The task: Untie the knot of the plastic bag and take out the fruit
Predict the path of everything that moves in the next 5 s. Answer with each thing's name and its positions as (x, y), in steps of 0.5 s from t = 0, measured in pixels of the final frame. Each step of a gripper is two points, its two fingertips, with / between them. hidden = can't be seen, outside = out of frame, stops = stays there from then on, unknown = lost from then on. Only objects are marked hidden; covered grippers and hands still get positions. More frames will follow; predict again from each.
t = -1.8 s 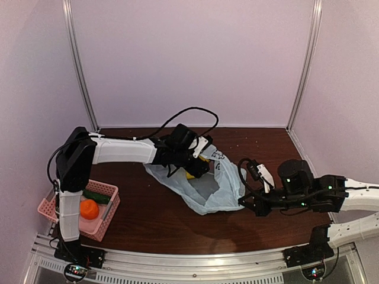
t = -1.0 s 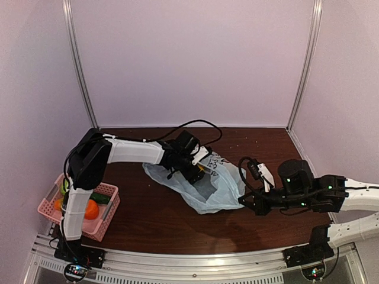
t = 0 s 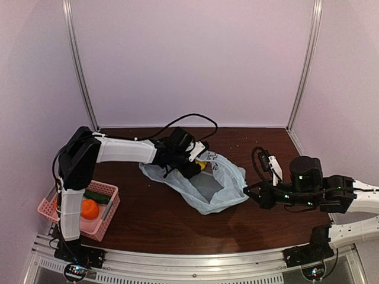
light blue plastic bag: (200, 180) (200, 175) (190, 182) (185, 184) (185, 182) (183, 178) (181, 180) (177, 190) (174, 190) (173, 190) (171, 192)
long yellow mango: (198, 166) (198, 162) (189, 174) (192, 168) (195, 159) (193, 147) (188, 150) (181, 168) (173, 162) (171, 161) (169, 158)
round yellow apple: hidden (194, 170) (188, 184) (187, 185) (190, 184) (191, 187) (187, 189) (175, 189) stops
yellow lemon: hidden (216, 176) (205, 186) hidden hidden hidden hidden (187, 195) (187, 195) (187, 196) hidden
robot's left gripper: (191, 163)/(199, 172) (194, 155)/(202, 163) (185, 168)/(194, 176) (187, 164)/(194, 171) (198, 152)/(205, 158) (197, 138)/(204, 141) (190, 141)/(197, 142) (184, 163)/(190, 164) (173, 156)/(179, 154) (171, 156)/(178, 153) (169, 155)/(176, 152)
robot's right gripper: (244, 191)/(244, 191) (252, 181)/(252, 181) (246, 179)/(246, 179) (230, 192)/(230, 192) (221, 195)/(221, 195) (223, 192)/(223, 192) (227, 188)/(230, 187) (220, 153)/(239, 148) (178, 170)/(192, 162) (164, 173)/(178, 165) (161, 168)/(174, 163)

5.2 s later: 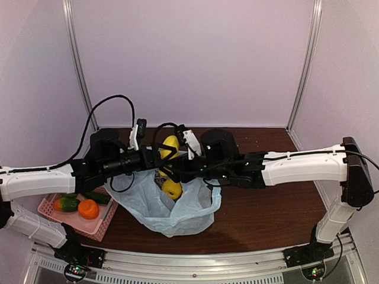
light blue plastic bag: (169, 193) (160, 202) (153, 212) (152, 214) (153, 215) (153, 215) (154, 215) (155, 214) stops
long yellow mango: (169, 156) (178, 146) (174, 152) (170, 158) (162, 155) (129, 145) (94, 171) (88, 190) stops
robot's left gripper: (164, 154)/(176, 150) (157, 153)/(171, 152) (169, 152)/(177, 152) (172, 148)/(176, 148) (169, 148)/(174, 147) (126, 134)/(134, 130) (88, 170)/(98, 163) (78, 188)/(88, 179) (76, 195)/(89, 183) (69, 185)/(87, 171) (106, 143)/(120, 139)
robot's right gripper: (161, 165)/(174, 161) (169, 159)/(181, 153) (168, 166)/(176, 158) (165, 173)/(172, 164) (171, 171)/(184, 157) (183, 175)/(197, 163) (183, 184)/(186, 182) (184, 181)/(184, 181) (183, 179)/(183, 179) (184, 179)/(184, 179) (185, 176)/(185, 176)

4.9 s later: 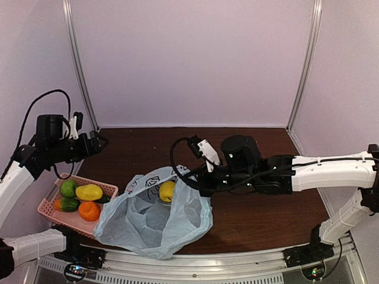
light blue plastic bag: (156, 213) (158, 210) (161, 209) (163, 208) (166, 207) (168, 205) (169, 203) (170, 200) (171, 197) (172, 192) (174, 188)
round yellow apple: (169, 191) (169, 191) (171, 189) (174, 187) (176, 185) (176, 185) (178, 183) (181, 179) (185, 176) (189, 174) (190, 173)
robot's left gripper: (93, 148)/(109, 141) (155, 161)/(161, 167) (168, 183)/(175, 189) (166, 183)/(175, 189) (173, 185)/(184, 192) (172, 193)/(183, 200) (172, 197)/(182, 205) (176, 182)/(189, 188) (180, 173)/(196, 179) (181, 175)/(197, 180) (186, 176)/(196, 179)
robot's right gripper: (185, 177)/(185, 177) (187, 170)/(187, 170) (188, 170)/(188, 170) (193, 176)/(193, 176) (189, 180)/(189, 180) (193, 164)/(193, 164) (194, 164)/(194, 164) (194, 173)/(194, 173) (200, 181)/(200, 181) (198, 175)/(198, 175) (197, 174)/(197, 174)

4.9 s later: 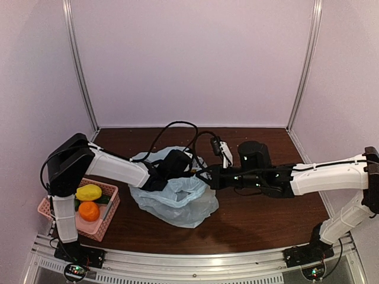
light blue plastic bag: (174, 188) (172, 189) (171, 190) (171, 194) (173, 197) (176, 198) (176, 194) (171, 183) (170, 186) (171, 188) (170, 192)
round yellow apple: (191, 173) (184, 174) (177, 174) (176, 178) (175, 179) (175, 179) (174, 176) (167, 179) (163, 187) stops
robot's left gripper: (186, 176)/(196, 179) (183, 162)/(192, 166) (168, 154)/(178, 158) (166, 164)/(177, 168) (149, 165)/(169, 177) (150, 173)/(168, 188) (154, 172)/(157, 174) (154, 160)/(155, 160) (149, 172)/(150, 172) (150, 169)/(151, 169) (151, 168)/(151, 168)
robot's right gripper: (197, 174)/(197, 174) (201, 169)/(201, 169) (200, 170)/(200, 170) (205, 190)/(205, 190) (214, 189)/(214, 189) (213, 180)/(213, 180) (208, 169)/(208, 169) (196, 147)/(196, 147) (189, 135)/(204, 130) (166, 150)/(175, 145) (165, 187)/(179, 180)

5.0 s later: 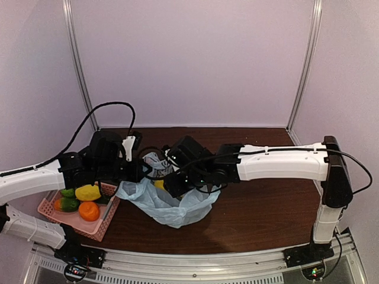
light blue plastic bag: (170, 192) (179, 193) (178, 204) (181, 204) (183, 201) (184, 198) (184, 197) (184, 196) (185, 194) (187, 192) (188, 192)
round yellow apple: (162, 186) (169, 183) (178, 184) (178, 185) hidden hidden hidden hidden (187, 175) (191, 176) (174, 180)
yellow lemon: hidden (188, 189) (196, 188) hidden hidden hidden hidden hidden hidden hidden hidden
robot's left gripper: (151, 168)/(151, 168) (146, 172)/(146, 172) (154, 193)/(154, 193) (157, 193)/(157, 193) (158, 192)/(158, 192) (159, 191)/(159, 191) (159, 191)/(159, 191) (159, 189)/(159, 189) (165, 182)/(165, 182) (154, 181)/(170, 181) (130, 156)/(150, 157)
robot's right gripper: (165, 187)/(179, 180) (203, 210)/(223, 198) (183, 205)/(203, 191) (182, 201)/(196, 192) (175, 184)/(192, 180) (170, 184)/(191, 180) (172, 182)/(188, 178) (173, 183)/(189, 178) (182, 183)/(198, 175) (186, 180)/(201, 170) (171, 177)/(187, 166)

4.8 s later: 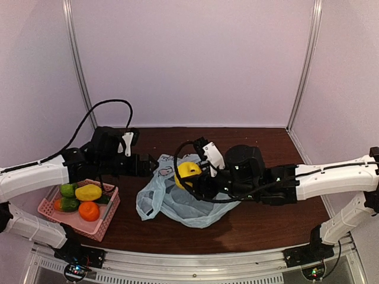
light blue plastic bag: (188, 192) (190, 191) (191, 190) (192, 189) (192, 189) (191, 190) (190, 191) (189, 192) (189, 192) (191, 192) (203, 194)
round yellow apple: (188, 175) (141, 189) (105, 202) (93, 210) (90, 216) (90, 223) stops
robot's left gripper: (138, 163)/(158, 164) (103, 135)/(123, 136) (92, 138)/(112, 140) (92, 138)/(112, 140) (91, 138)/(111, 140) (92, 138)/(112, 140) (115, 146)/(132, 149) (157, 168)/(171, 177) (173, 158)/(189, 170) (181, 164)/(184, 166) (182, 166)/(182, 166)
robot's right gripper: (181, 181)/(196, 170) (135, 190)/(149, 176) (99, 213)/(110, 197) (88, 217)/(98, 202) (86, 220)/(99, 201) (86, 218)/(99, 200) (121, 176)/(142, 157) (177, 179)/(198, 171) (185, 181)/(207, 175) (186, 181)/(207, 175) (192, 182)/(213, 177)

